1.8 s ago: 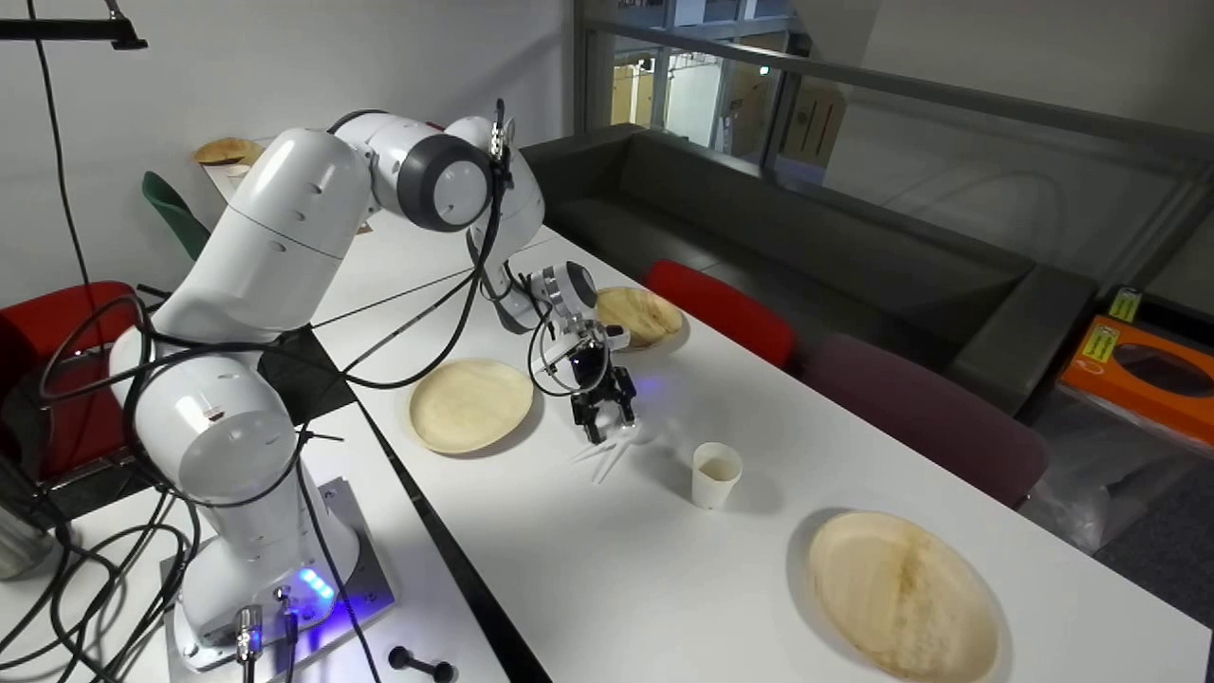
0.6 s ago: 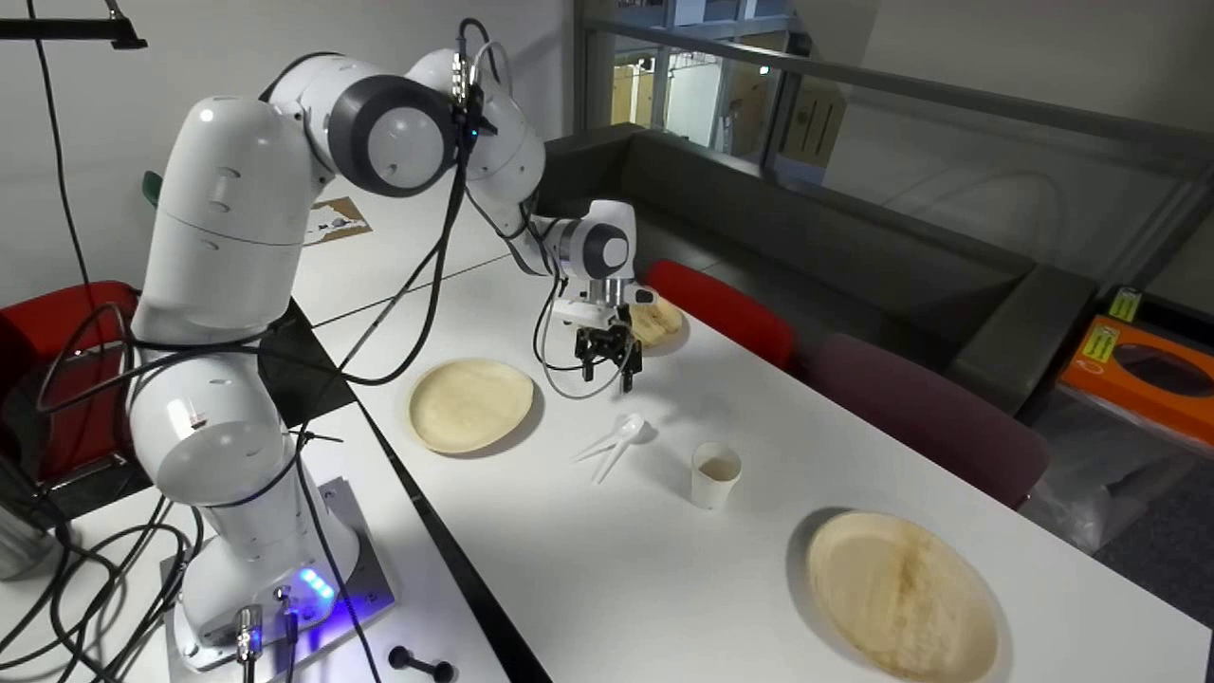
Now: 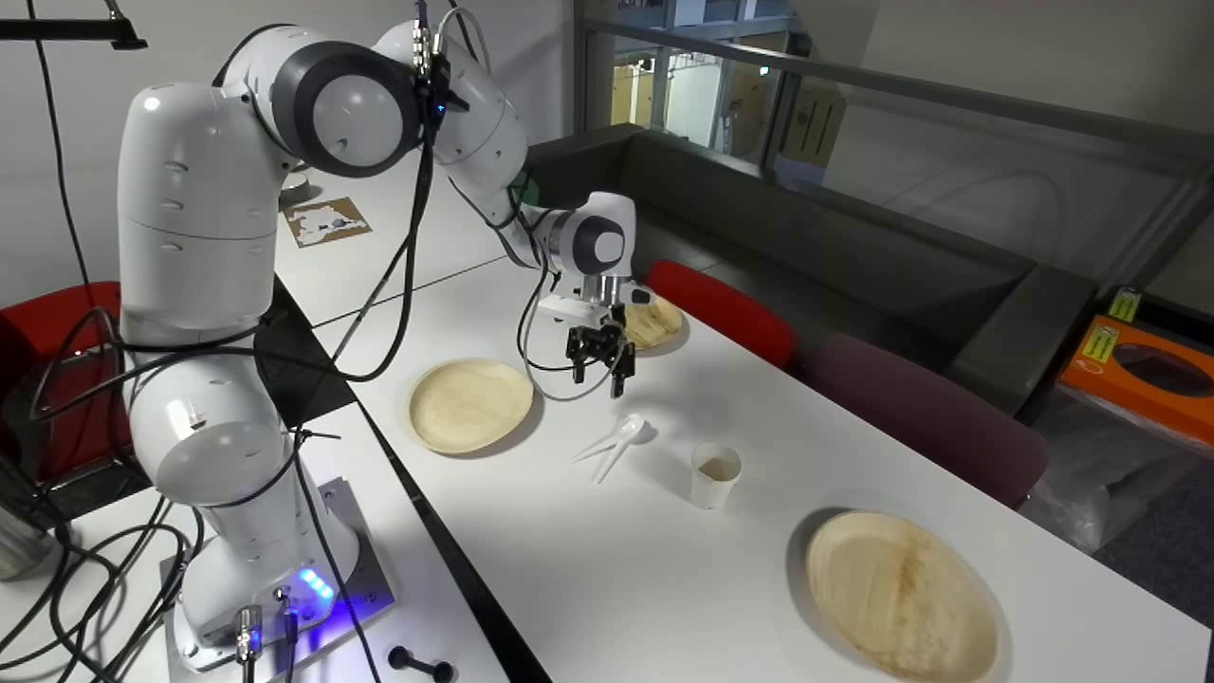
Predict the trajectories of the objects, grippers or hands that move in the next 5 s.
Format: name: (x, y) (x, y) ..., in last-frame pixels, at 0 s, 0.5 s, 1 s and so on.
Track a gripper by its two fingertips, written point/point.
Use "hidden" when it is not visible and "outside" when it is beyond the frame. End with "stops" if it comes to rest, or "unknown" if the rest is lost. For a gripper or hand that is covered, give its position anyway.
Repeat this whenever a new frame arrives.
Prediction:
gripper: (616, 397)/(581, 384) (619, 417)/(586, 402) (619, 417)/(586, 402) (616, 428)/(583, 412) (622, 432)/(589, 415) (631, 435)/(603, 414) (631, 447)/(605, 425) (635, 454)/(610, 431) (630, 457)/(611, 438) (621, 457)/(609, 445) (616, 457)/(607, 448)

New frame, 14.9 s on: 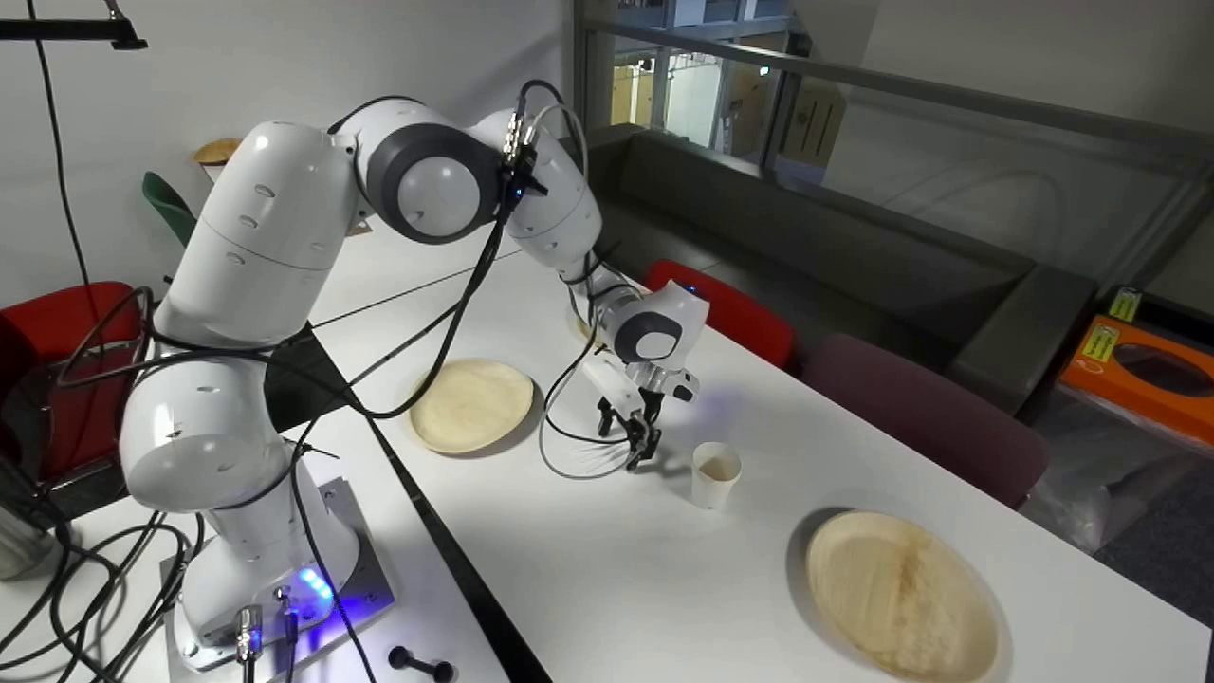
gripper: (628, 469)/(603, 438) (616, 467)/(600, 445) (603, 457)/(600, 454) (603, 458)/(599, 453) (609, 467)/(591, 443) (608, 467)/(591, 444) (601, 459)/(597, 454) stops

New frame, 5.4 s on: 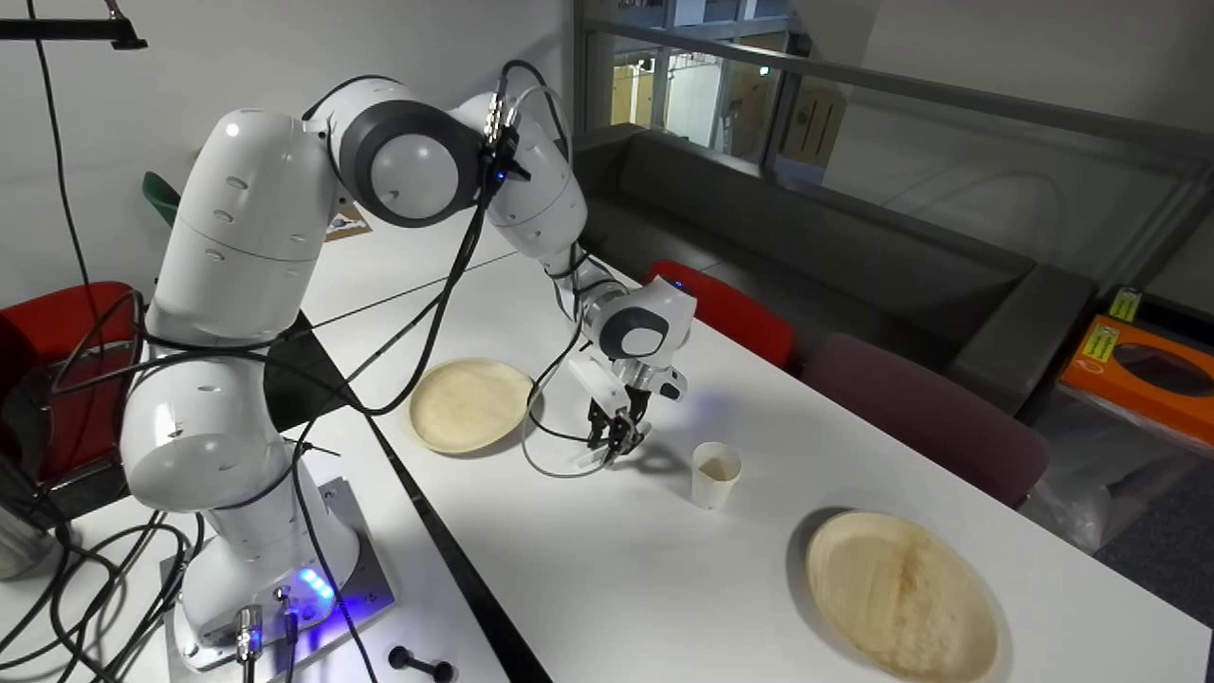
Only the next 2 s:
gripper: (605, 465)/(593, 449) (627, 458)/(601, 428) (631, 404)/(602, 374) (584, 329)/(556, 297) (581, 312)/(553, 281)

